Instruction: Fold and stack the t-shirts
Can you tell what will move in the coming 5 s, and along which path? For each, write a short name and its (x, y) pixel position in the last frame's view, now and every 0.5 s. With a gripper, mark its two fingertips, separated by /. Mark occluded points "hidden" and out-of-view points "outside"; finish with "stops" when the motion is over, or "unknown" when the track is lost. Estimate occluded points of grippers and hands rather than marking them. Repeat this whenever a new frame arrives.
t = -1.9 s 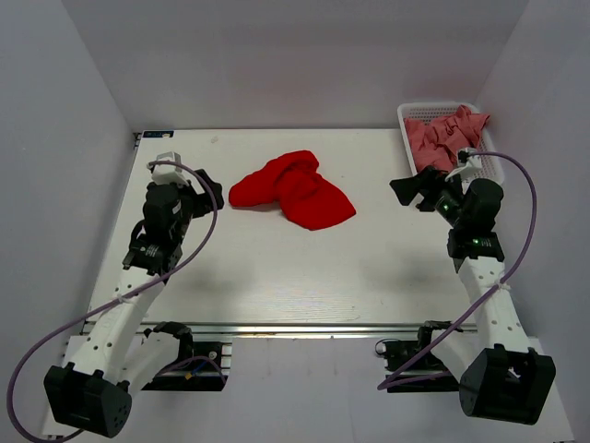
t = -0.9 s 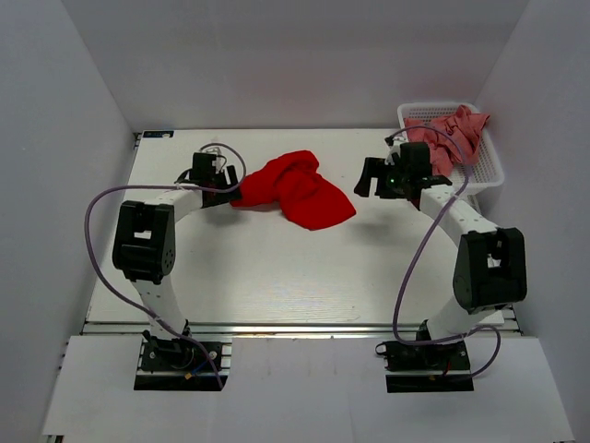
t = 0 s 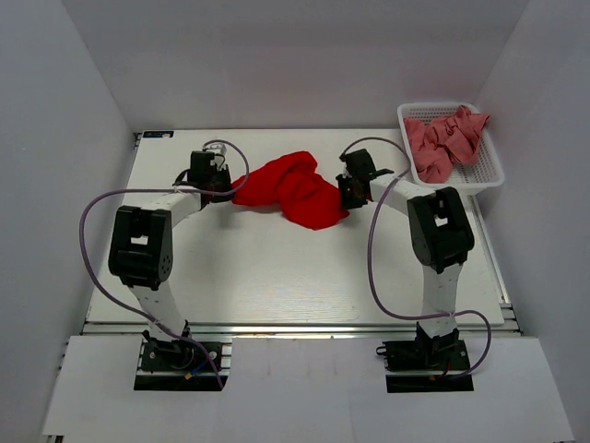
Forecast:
red t-shirt: (292, 190) (287, 189) (296, 198) (312, 206) (299, 221) (289, 210) (290, 201) stops
robot's left gripper: (235, 194)/(235, 194) (228, 170)/(228, 170) (164, 148)/(164, 148) (109, 173)/(109, 173) (145, 169)/(145, 169) (196, 186)/(196, 186) (185, 173)/(209, 162) (171, 219)/(197, 205) (176, 243)/(199, 229) (194, 231)/(194, 231) (193, 225)/(193, 225)
robot's right gripper: (341, 208)/(346, 207) (367, 167)/(367, 167) (468, 119)/(468, 119) (565, 118)/(565, 118) (487, 120)/(487, 120) (398, 133)/(398, 133) (372, 131)/(398, 128) (365, 168)/(393, 169) (363, 194)/(390, 198) (365, 210)/(392, 216) (357, 237)/(375, 240)

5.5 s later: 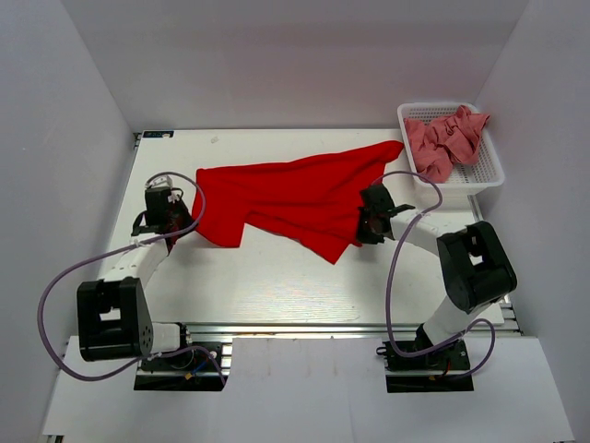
red t-shirt: (289, 200) (279, 204) (280, 191) (247, 234) (253, 250) (273, 231) (281, 200) (282, 202) (284, 207) stops
robot's left gripper: (194, 222)/(194, 222) (169, 156)/(169, 156) (95, 101)/(95, 101) outside (102, 74)/(102, 74) (195, 117)/(195, 117) (212, 128)/(212, 128) (208, 136)/(208, 136) (210, 180)/(210, 180) (206, 216)/(227, 207) (212, 167)/(234, 159)
robot's right gripper: (359, 240)/(359, 240) (377, 159)/(377, 159) (443, 111)/(443, 111) (481, 169)/(481, 169) (403, 153)/(403, 153) (366, 153)/(366, 153) (362, 141)/(362, 141) (370, 134)/(370, 134) (380, 139)/(380, 139) (377, 162)/(390, 164) (356, 154)/(380, 153)

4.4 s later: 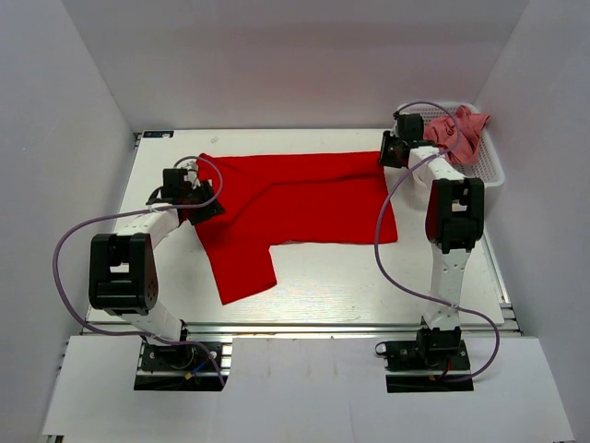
red t-shirt: (284, 210) (284, 210) (283, 210) (283, 210) (283, 210) (283, 210) (284, 210) (285, 207) (288, 202) (288, 195) (289, 189)
robot's left gripper: (211, 216)/(224, 210) (207, 171)/(230, 163) (222, 172)/(241, 163) (211, 164)/(233, 155) (207, 226)/(233, 216) (218, 301)/(238, 290) (232, 289)/(232, 289) (239, 275)/(239, 275) (242, 238)/(242, 238) (239, 198)/(239, 198) (230, 157)/(230, 157)
robot's right gripper: (379, 162)/(385, 163) (362, 156)/(386, 156) (348, 169)/(370, 171) (345, 168)/(368, 168) (375, 200)/(401, 209) (389, 219)/(414, 234) (387, 231)/(410, 244) (380, 237)/(398, 247) (387, 240)/(387, 240) (386, 219)/(386, 219) (385, 196)/(385, 196)

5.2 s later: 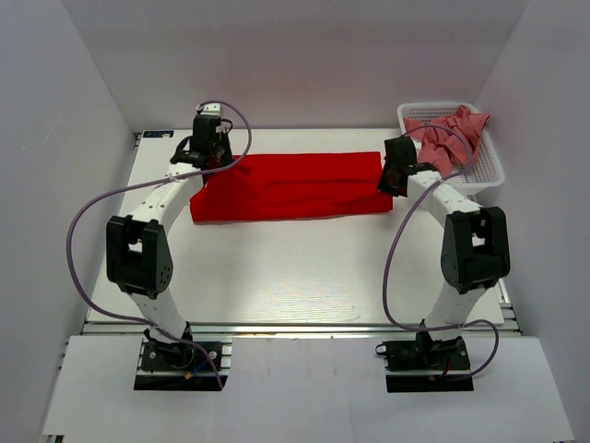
red t-shirt: (290, 186) (292, 183) (292, 183) (292, 183) (290, 189) (284, 214) (278, 217) (278, 217) (278, 217) (278, 217) (278, 207)
robot's left gripper: (227, 157)/(227, 157) (221, 146)/(221, 146) (206, 150)/(230, 145) (225, 182)/(248, 175) (227, 163)/(249, 156) (265, 147)/(283, 142) (273, 147)/(292, 142) (229, 178)/(256, 173) (232, 292)/(255, 286) (250, 301)/(250, 301) (258, 274)/(258, 274)
robot's right gripper: (386, 190)/(386, 190) (386, 181)/(386, 181) (368, 168)/(388, 170) (342, 154)/(366, 154) (340, 201)/(363, 202) (285, 298)/(300, 285) (266, 290)/(280, 272) (297, 287)/(319, 278) (310, 302)/(333, 295) (315, 296)/(318, 295) (312, 272)/(312, 272)

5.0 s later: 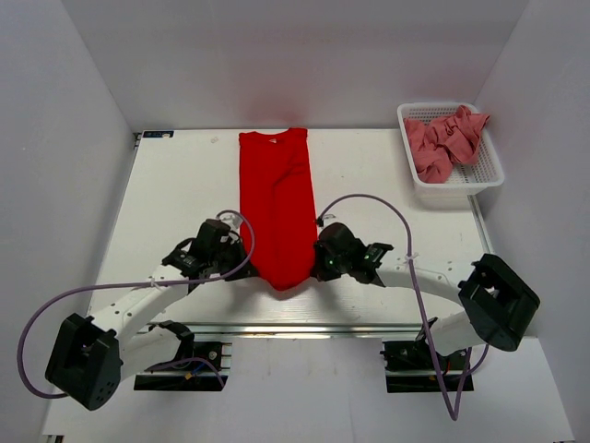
red t-shirt: (277, 207) (277, 195) (277, 186) (277, 184) (277, 184) (277, 184) (277, 185) (278, 193) (280, 211) (280, 225) (280, 210)
robot's left gripper: (258, 274)/(258, 274) (258, 220)/(258, 220) (250, 194)/(250, 194) (239, 190)/(259, 183) (232, 190)/(255, 184) (233, 236)/(253, 231) (243, 236)/(249, 235) (247, 241)/(247, 241) (241, 238)/(241, 238) (238, 215)/(238, 215) (239, 185)/(239, 185)
robot's right gripper: (312, 272)/(312, 272) (310, 213)/(310, 213) (307, 185)/(307, 185) (302, 182)/(307, 182) (306, 189)/(328, 188) (307, 225)/(325, 225) (309, 225)/(315, 226) (316, 234)/(316, 234) (323, 238)/(323, 238) (319, 214)/(319, 214) (317, 183)/(317, 183)

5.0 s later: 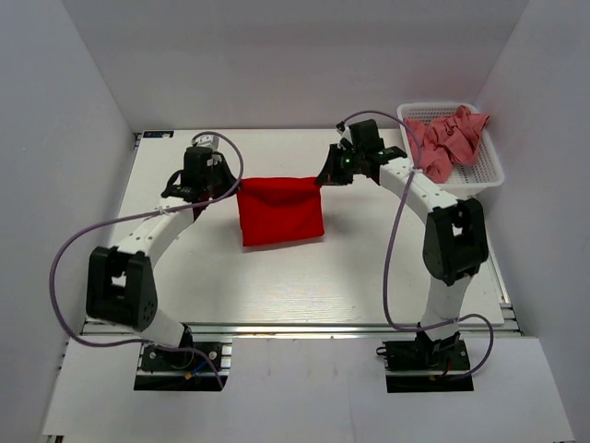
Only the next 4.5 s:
red t-shirt: (280, 210) (279, 209) (279, 208) (273, 203) (233, 180) (192, 158) (180, 155) stops
robot's left gripper: (240, 185)/(240, 185) (230, 175)/(252, 166) (231, 219)/(252, 214) (249, 208)/(249, 208) (202, 169)/(202, 169) (161, 157)/(161, 157) (140, 148)/(165, 148) (161, 141)/(189, 137) (235, 220)/(264, 223) (226, 222)/(257, 223)
robot's right gripper: (316, 182)/(316, 182) (308, 168)/(328, 175) (314, 192)/(335, 194) (325, 213)/(347, 214) (330, 209)/(353, 210) (328, 198)/(352, 200) (327, 199)/(350, 201) (339, 204)/(363, 206) (359, 237)/(384, 238) (358, 239)/(383, 240)

